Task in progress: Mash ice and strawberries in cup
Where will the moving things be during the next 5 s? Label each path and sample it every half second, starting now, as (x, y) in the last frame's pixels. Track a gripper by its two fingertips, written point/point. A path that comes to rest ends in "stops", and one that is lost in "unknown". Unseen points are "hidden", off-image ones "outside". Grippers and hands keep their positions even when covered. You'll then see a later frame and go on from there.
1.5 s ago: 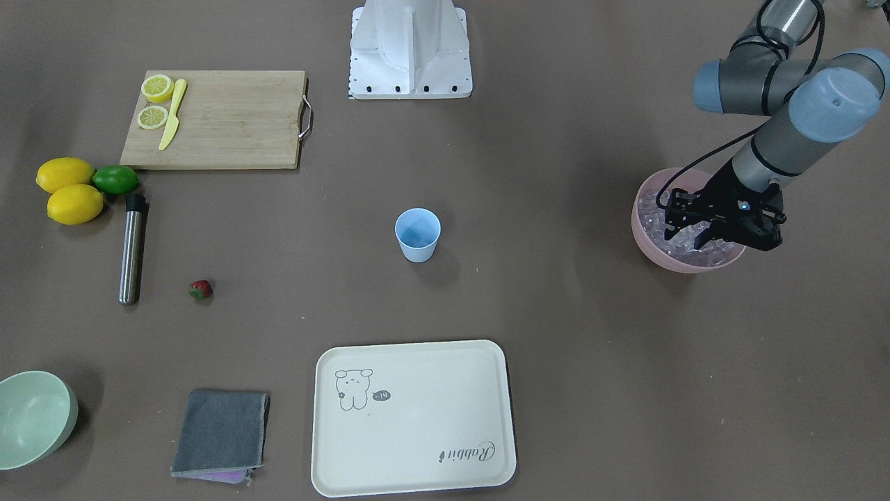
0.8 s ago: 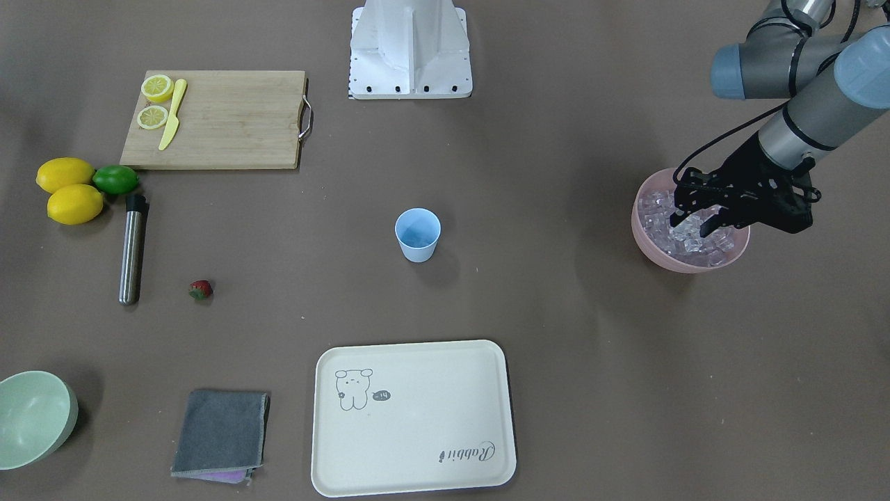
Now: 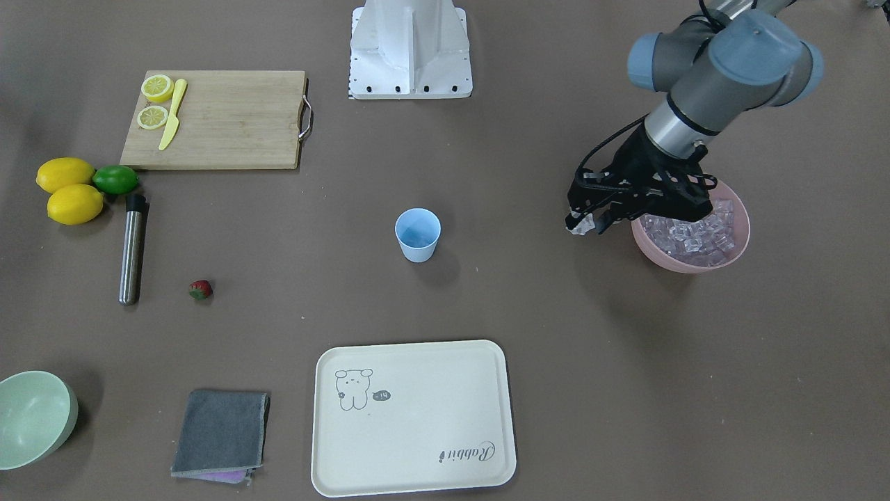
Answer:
clear ice cube: (584, 225) (526, 221) (468, 216) (421, 218) (416, 237) stops
robot's left gripper: (594, 231)/(569, 227) (503, 224)/(478, 222) (444, 221)/(419, 220) (433, 219)/(408, 219) (437, 218)/(404, 217) (450, 210)/(403, 207) (535, 192)/(483, 188) (712, 194)/(653, 186) (889, 182)/(824, 175) outside outside
robot's right gripper: outside outside outside outside outside outside outside outside outside (49, 217)/outside (170, 258)/(112, 258)

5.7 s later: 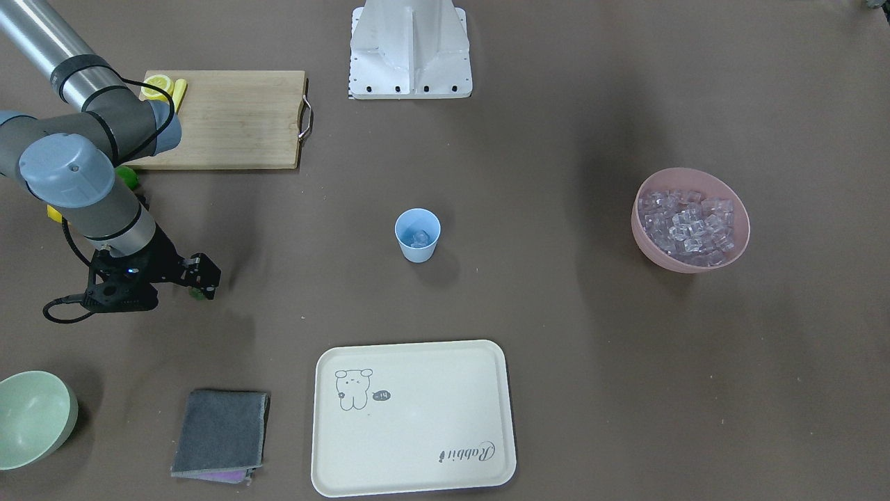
red strawberry: (200, 289) (200, 289) (200, 289) (229, 278) (287, 255) (345, 232) (390, 225) (408, 226) (411, 229) stops
robot's right gripper: (211, 296)/(158, 299) (221, 292)/(172, 293) (219, 291)/(190, 292) (224, 289)/(206, 290) (271, 268)/(253, 271) (355, 232)/(336, 236) (409, 230)/(389, 233) (423, 224)/(404, 227) (433, 214)/(393, 219) (415, 208)/(362, 209) (315, 239)/(259, 237)

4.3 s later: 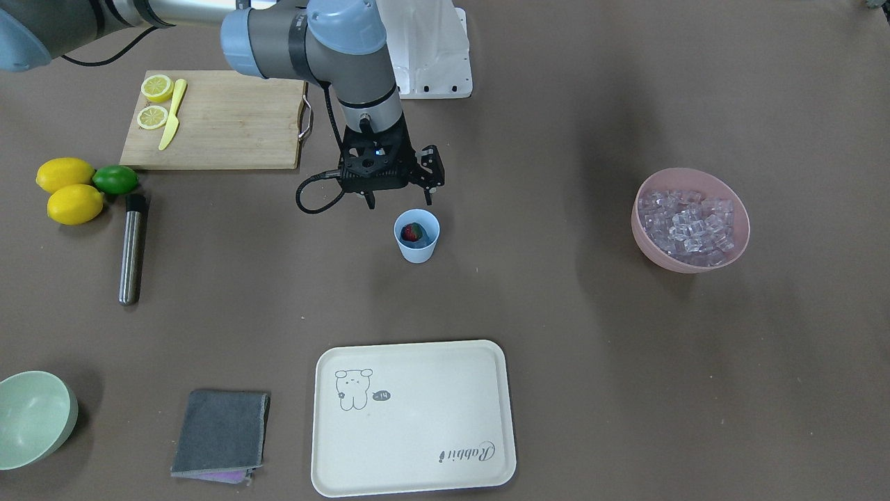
steel muddler with black tip: (132, 249) (132, 249) (132, 249) (132, 249) (132, 249) (132, 249) (132, 249) (132, 249) (132, 249) (138, 250) (155, 251)
robot's right gripper: (429, 204)/(376, 208) (362, 225)/(308, 222) (237, 256)/(177, 258) (171, 270)/(109, 274) (143, 298)/(85, 304) (129, 292)/(73, 295) (144, 284)/(92, 286) (146, 277)/(101, 278) (150, 274)/(113, 276) (144, 274)/(127, 275) (167, 277)/(151, 279)

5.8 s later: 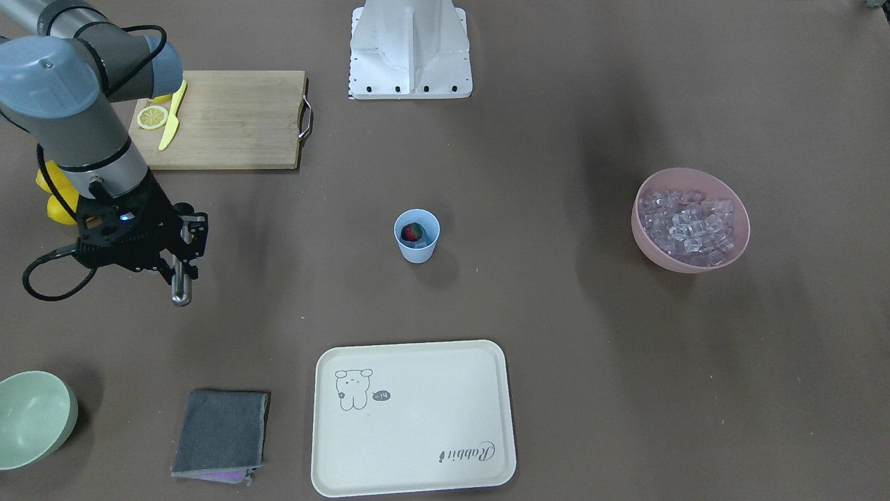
steel muddler with black tip: (182, 253) (226, 232) (278, 217) (335, 205) (390, 194) (438, 189) (435, 199) (433, 209) (437, 205) (449, 186) (453, 177)
robot's right gripper: (193, 277)/(174, 282) (242, 253)/(224, 262) (298, 221)/(281, 231) (363, 198)/(350, 211) (418, 187)/(407, 200) (462, 180)/(452, 193) (469, 180)/(459, 192) (458, 202)/(448, 215) (457, 199)/(448, 212) (475, 170)/(465, 184) (461, 202)/(452, 215)

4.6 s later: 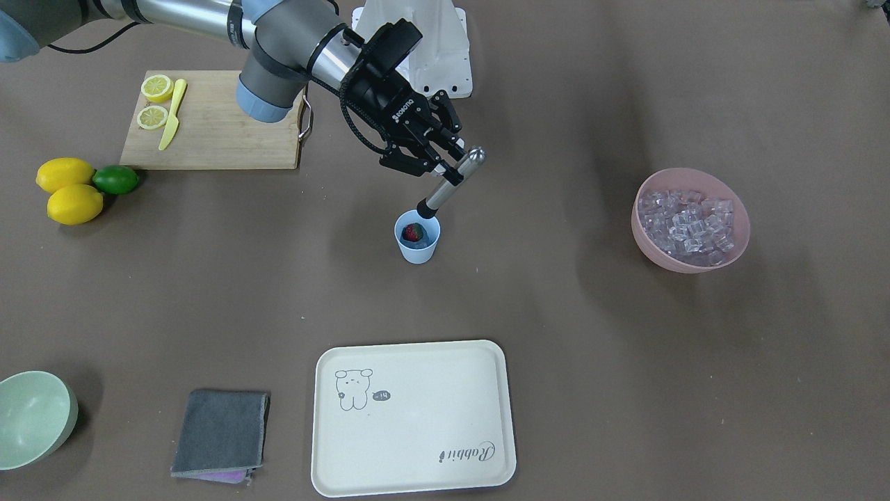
steel muddler with black tip: (451, 182) (454, 176) (457, 170) (460, 165) (389, 153) (313, 151) (235, 175) (176, 202) (159, 232) (149, 243) (139, 253)
robot's right gripper: (474, 172)/(464, 185) (460, 205)/(450, 218) (470, 200)/(460, 213) (485, 161)/(472, 174) (415, 154)/(398, 163) (317, 169)/(300, 174) (216, 201)/(199, 202) (185, 229)/(167, 230) (170, 266)/(154, 268) (153, 277)/(137, 278) (146, 280)/(130, 280)

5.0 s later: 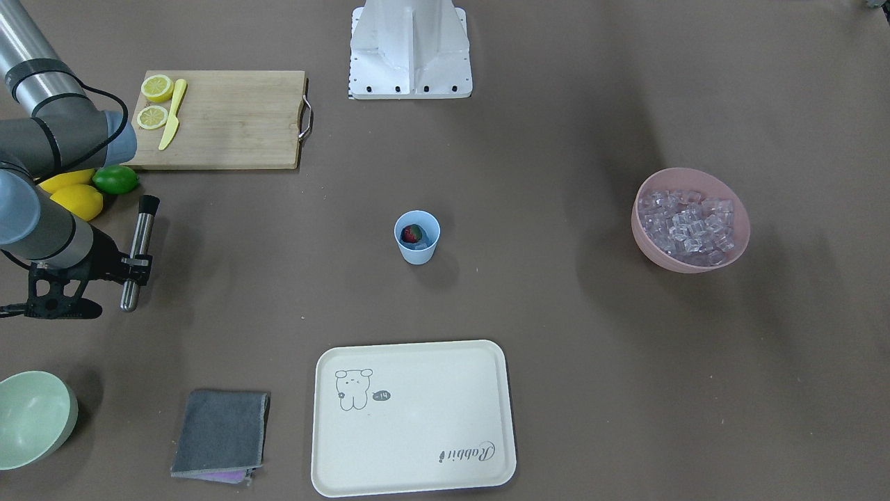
robot's right gripper: (146, 280)/(130, 280) (146, 280)/(131, 280) (151, 279)/(135, 279) (166, 281)/(122, 282) (163, 287)/(108, 288) (95, 297)/(35, 299) outside outside outside outside outside

